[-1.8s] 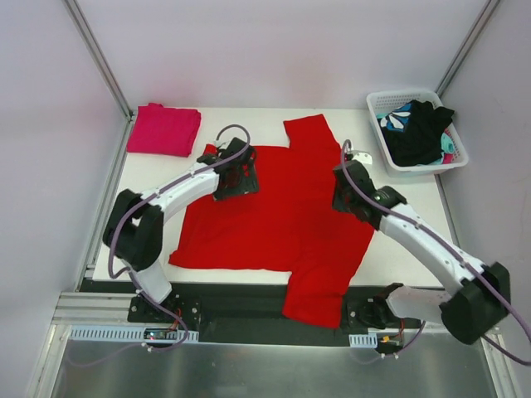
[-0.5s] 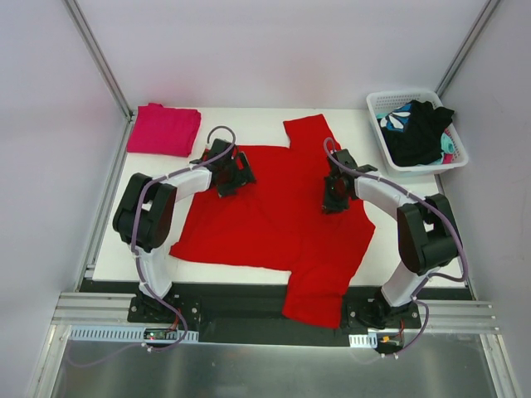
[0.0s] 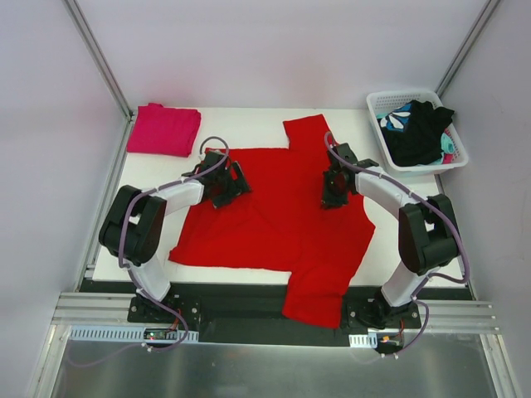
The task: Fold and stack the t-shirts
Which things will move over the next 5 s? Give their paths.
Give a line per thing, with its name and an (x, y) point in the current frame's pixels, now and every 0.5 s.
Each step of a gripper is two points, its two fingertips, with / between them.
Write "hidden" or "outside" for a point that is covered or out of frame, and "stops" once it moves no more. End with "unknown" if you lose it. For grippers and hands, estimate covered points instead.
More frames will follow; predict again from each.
red t-shirt: (282, 219) (276, 224) (275, 226) stops
robot's left gripper: (231, 203)/(250, 193) (216, 211)/(239, 202) (215, 203)/(234, 198) (229, 224)/(230, 224) (233, 239)/(234, 239) (204, 203)/(215, 199) (177, 202)/(185, 196) (181, 200)/(189, 195) (178, 200)/(187, 195) (175, 199)/(183, 194) (187, 194)/(189, 193)
robot's right gripper: (321, 207)/(324, 208) (322, 205)/(323, 205) (312, 198)/(312, 198) (310, 225)/(310, 225) (304, 248)/(304, 248) (310, 246)/(310, 246) (316, 250)/(316, 250) (321, 252)/(321, 252) stops

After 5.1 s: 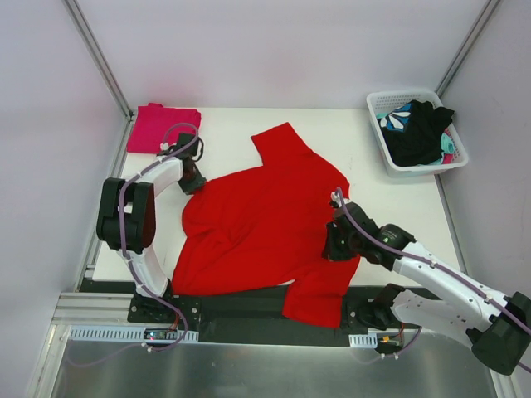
robot's left gripper: (195, 191)/(198, 190) (214, 181)/(219, 179) (192, 189)/(198, 186) (183, 192)/(188, 188) (180, 195)/(186, 191) (176, 194)/(184, 189) (176, 197)/(184, 192) (180, 207)/(187, 201) (189, 201)/(189, 201) (238, 182)/(238, 181) (243, 195)/(252, 194)
robot's right gripper: (322, 255)/(322, 255) (322, 254)/(322, 254) (324, 256)/(324, 256) (324, 256)/(324, 256) (314, 235)/(314, 235) (284, 172)/(284, 172) (293, 178)/(293, 178) (297, 179)/(297, 179) stops

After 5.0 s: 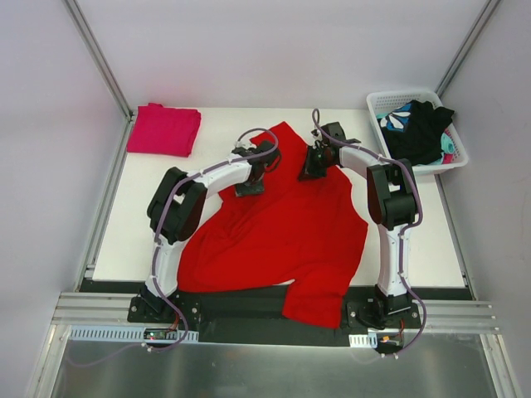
red t-shirt: (278, 227) (276, 227) (275, 226) (275, 226) (275, 226) (275, 226) (272, 225) (270, 223) (268, 221) stops
robot's left gripper: (241, 194)/(250, 193) (208, 182)/(217, 179) (218, 177)/(227, 173) (222, 182)/(229, 179) (226, 180)/(226, 180) (211, 174)/(211, 174) (185, 173)/(185, 173) (164, 173)/(164, 173) (164, 158)/(164, 158) (154, 168)/(174, 154) (191, 151)/(216, 141)
robot's right gripper: (298, 179)/(298, 179) (298, 179)/(298, 179) (299, 179)/(299, 179) (299, 179)/(299, 179) (299, 179)/(299, 179) (299, 179)/(299, 179) (299, 179)/(299, 179) (302, 177)/(302, 177) (305, 174)/(305, 174) (305, 173)/(305, 173) (305, 135)/(305, 135)

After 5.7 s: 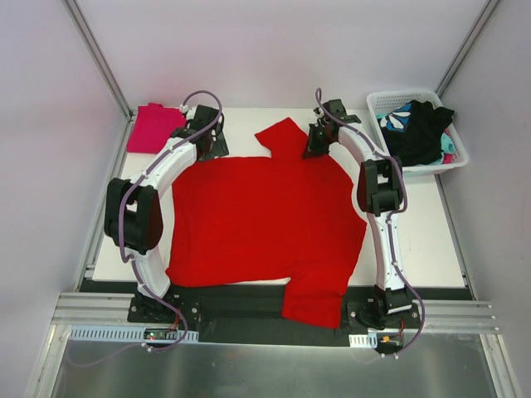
red t-shirt: (267, 220) (269, 218) (286, 211) (287, 210) (287, 210) (287, 210) (287, 207) (288, 194) (288, 190) stops
robot's left gripper: (192, 160)/(218, 153) (192, 162)/(218, 155) (191, 163)/(218, 157) (193, 164)/(219, 157) (210, 199)/(236, 197) (214, 206)/(240, 201) (219, 206)/(244, 200) (219, 191)/(243, 183) (220, 189)/(244, 181) (216, 203)/(242, 196) (210, 236)/(238, 231)
robot's right gripper: (303, 156)/(303, 156) (312, 157)/(312, 157) (338, 154)/(338, 154) (335, 153)/(336, 154) (340, 198)/(344, 198) (343, 213)/(346, 214) (341, 207)/(344, 208) (342, 191)/(345, 192) (340, 189)/(343, 189) (343, 210)/(347, 210) (340, 248)/(345, 249)

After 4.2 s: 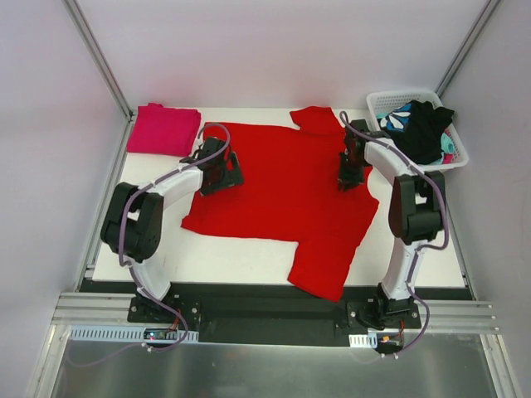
robot's left gripper: (217, 191)/(241, 183) (213, 227)/(239, 222) (211, 238)/(239, 234) (211, 242)/(239, 239) (211, 243)/(240, 239) (211, 244)/(240, 241) (214, 244)/(243, 242) (217, 244)/(246, 242) stops
robot's right gripper: (340, 190)/(343, 190) (343, 234)/(348, 235) (336, 257)/(340, 259) (334, 289)/(339, 289) (323, 297)/(328, 294) (338, 301)/(343, 299) (336, 302)/(341, 300) (336, 302)/(342, 300) (336, 299)/(341, 297) (338, 298)/(338, 298) (321, 288)/(321, 288)

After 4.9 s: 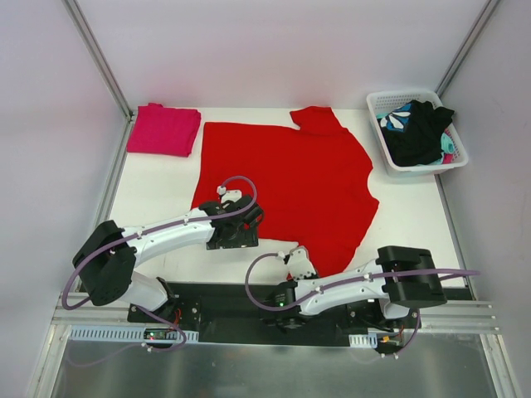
robot's left gripper: (221, 245)/(250, 243) (218, 244)/(247, 242) (212, 237)/(241, 233) stops
robot's right gripper: (323, 289)/(323, 289) (321, 270)/(321, 270) (328, 238)/(328, 238) (308, 215)/(320, 214) (314, 209)/(325, 209) (318, 223)/(326, 224) (317, 231)/(324, 232) (314, 228)/(320, 228) (313, 225)/(319, 226) (313, 230)/(319, 231) (314, 232)/(320, 232)

